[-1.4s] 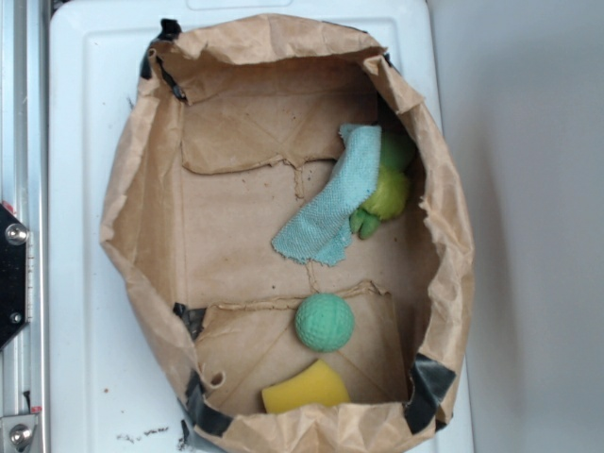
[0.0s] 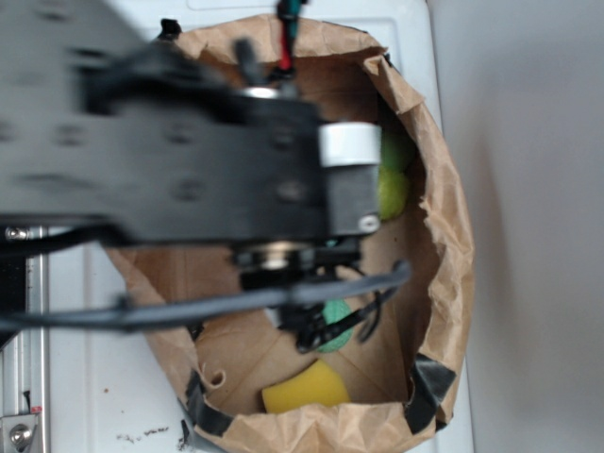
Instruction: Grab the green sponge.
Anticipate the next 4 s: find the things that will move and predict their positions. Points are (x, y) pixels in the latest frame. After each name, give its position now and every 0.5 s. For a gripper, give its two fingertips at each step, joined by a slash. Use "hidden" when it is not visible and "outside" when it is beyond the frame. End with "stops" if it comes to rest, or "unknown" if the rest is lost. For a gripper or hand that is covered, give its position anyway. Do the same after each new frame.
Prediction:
yellow sponge: (306, 391) (306, 391) (306, 391) hidden hidden hidden hidden (304, 374) hidden
black robot gripper: (278, 317)/(326, 280) (283, 351)/(332, 316) (287, 379)/(338, 347) (290, 397)/(346, 368) (293, 408)/(351, 383) (295, 409)/(352, 386) (297, 411)/(353, 390) (284, 392)/(341, 367) (263, 359)/(329, 327)

